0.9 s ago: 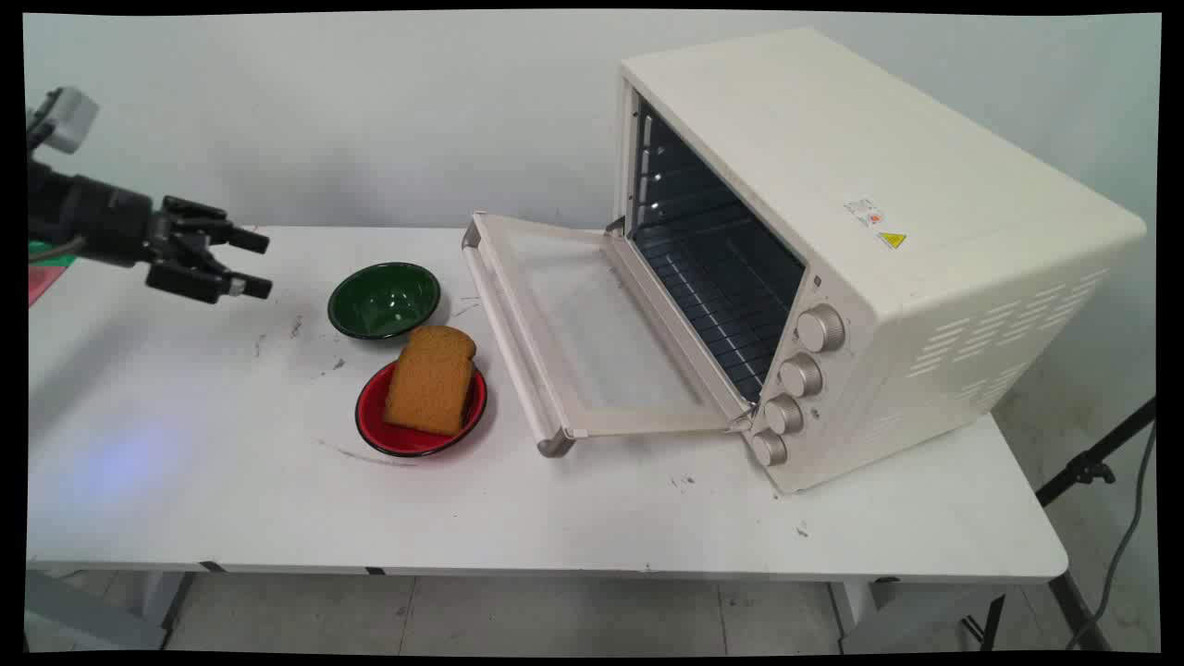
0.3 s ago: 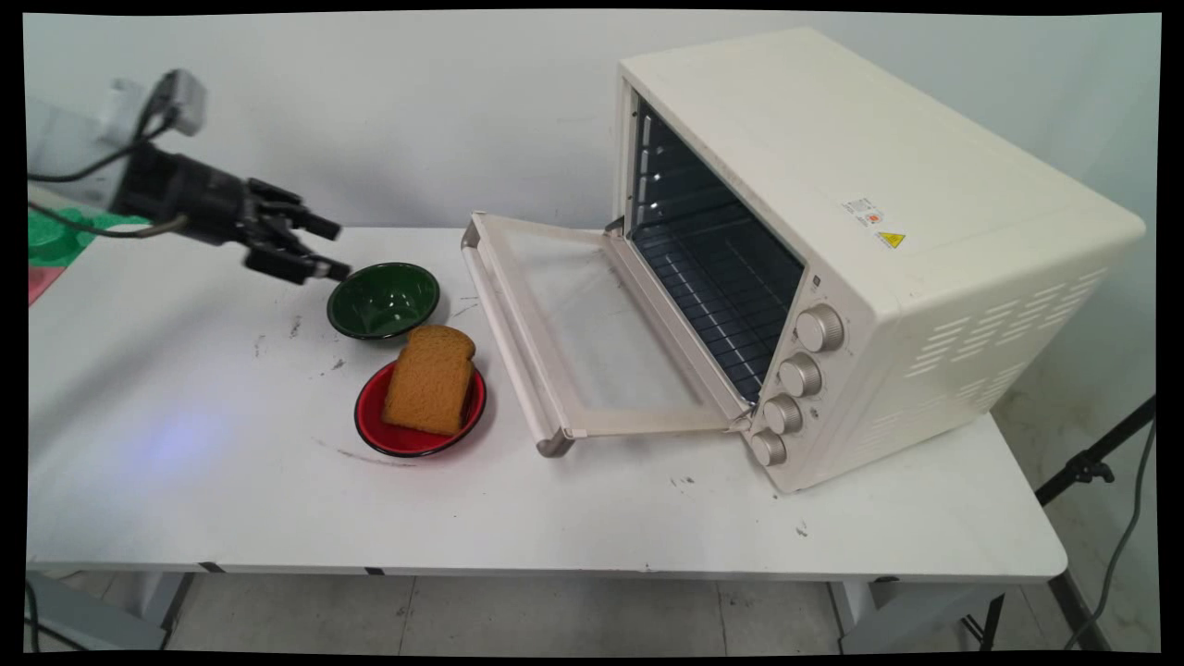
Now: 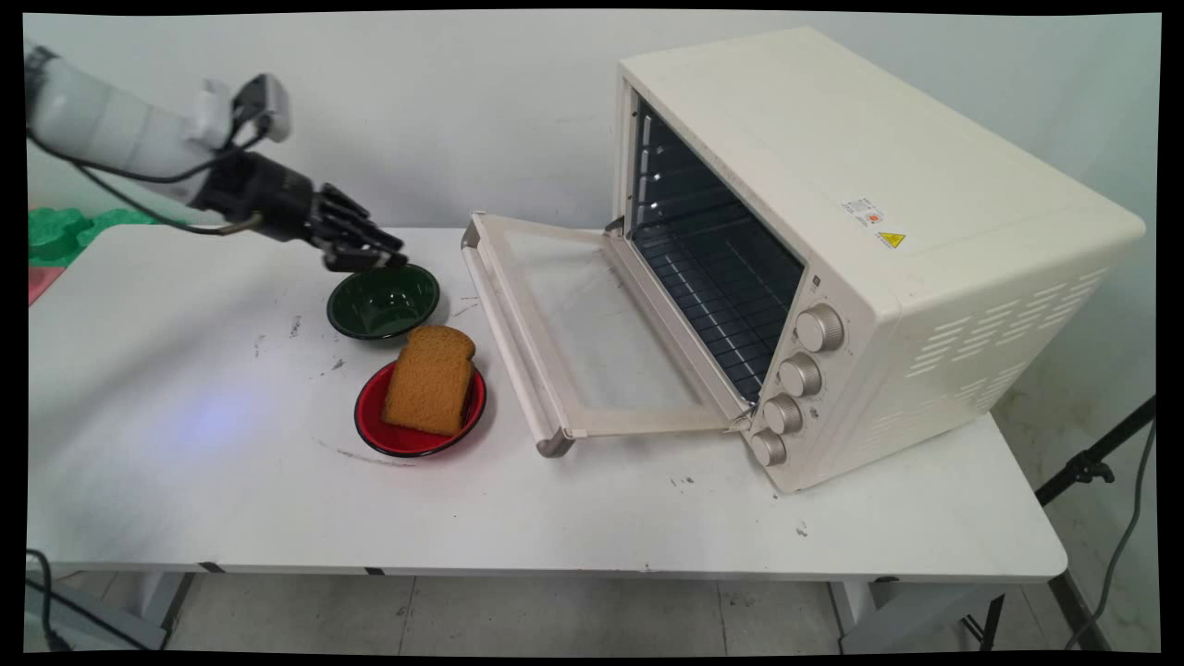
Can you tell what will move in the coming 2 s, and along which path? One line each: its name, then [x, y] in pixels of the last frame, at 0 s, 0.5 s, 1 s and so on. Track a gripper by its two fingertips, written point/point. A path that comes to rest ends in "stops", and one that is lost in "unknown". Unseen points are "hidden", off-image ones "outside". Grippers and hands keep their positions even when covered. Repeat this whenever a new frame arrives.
black robot gripper: [401, 244]/[405, 263] [440, 260]/[424, 264] [455, 281]/[422, 290] [478, 281]/[444, 294] [501, 281]/[466, 298]

